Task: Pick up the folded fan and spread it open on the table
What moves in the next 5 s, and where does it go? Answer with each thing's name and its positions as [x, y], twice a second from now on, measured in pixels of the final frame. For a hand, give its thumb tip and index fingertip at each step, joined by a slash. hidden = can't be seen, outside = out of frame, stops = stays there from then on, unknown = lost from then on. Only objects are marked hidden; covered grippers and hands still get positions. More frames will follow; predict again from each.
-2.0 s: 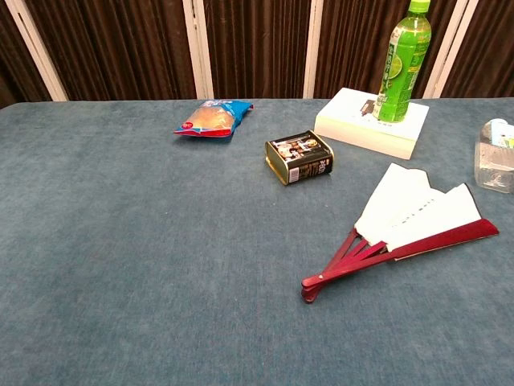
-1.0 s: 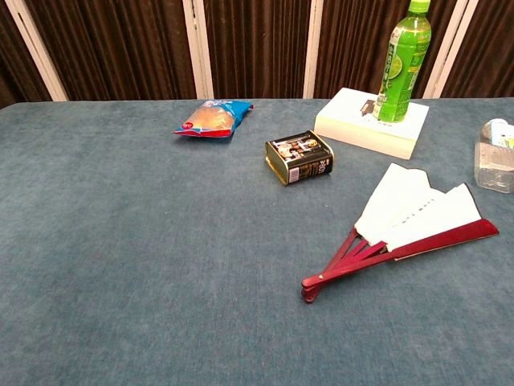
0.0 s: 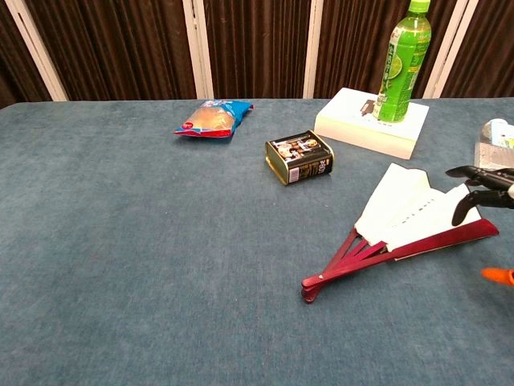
folding paper fan with red ribs: [403, 224] [403, 224] [403, 224] [403, 224] [401, 222] [402, 217] [403, 199] [396, 129] [303, 82] [188, 78] [164, 69]
right robot hand: [483, 273]/[455, 224] [454, 271]/[430, 227] [433, 265]/[415, 230] [416, 257]/[415, 239] [410, 244]/[412, 232] [416, 230]/[417, 221] [420, 198]/[420, 187] [408, 103]/[409, 88] [323, 30]/[321, 14] [230, 8]/[229, 0] outside

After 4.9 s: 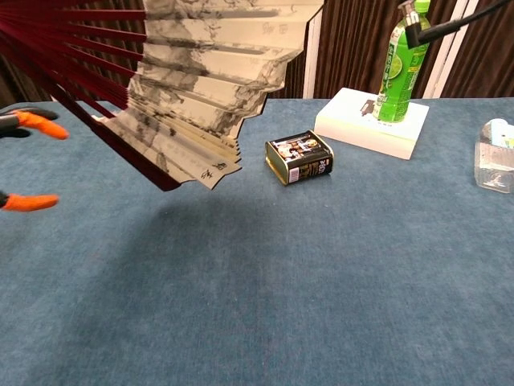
folding paper fan with red ribs: [161, 68] [178, 71] [178, 63] [191, 52] [236, 46] [262, 45] [252, 51] [229, 63] [224, 60] [232, 63] [240, 65]
left robot hand: [57, 199]/[66, 136] [136, 179]/[128, 125] [158, 175]/[149, 129] [161, 153]/[137, 139] [142, 142]/[111, 142] [146, 160]/[126, 123] [178, 173]/[169, 99] [216, 175]/[206, 121] [224, 160]/[200, 143] [174, 143]/[148, 131] [132, 128]/[109, 117]

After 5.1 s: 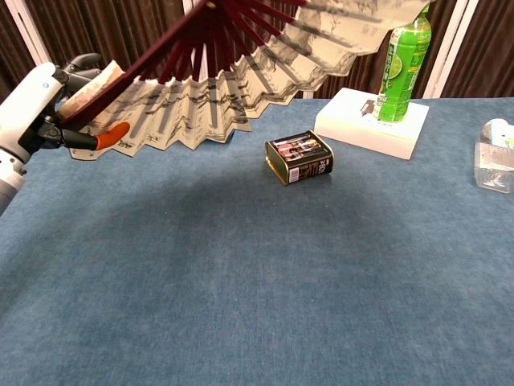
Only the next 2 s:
folding paper fan with red ribs: [241, 66] [271, 80] [291, 84] [293, 146] [291, 180]
left robot hand: [128, 126]/[106, 115] [132, 130]/[117, 109] [169, 133]/[156, 103] [185, 147]/[172, 129] [163, 179]/[182, 139]
right robot hand: outside [396, 4]/[394, 0] [422, 27]/[421, 0] [485, 64]/[459, 28] outside

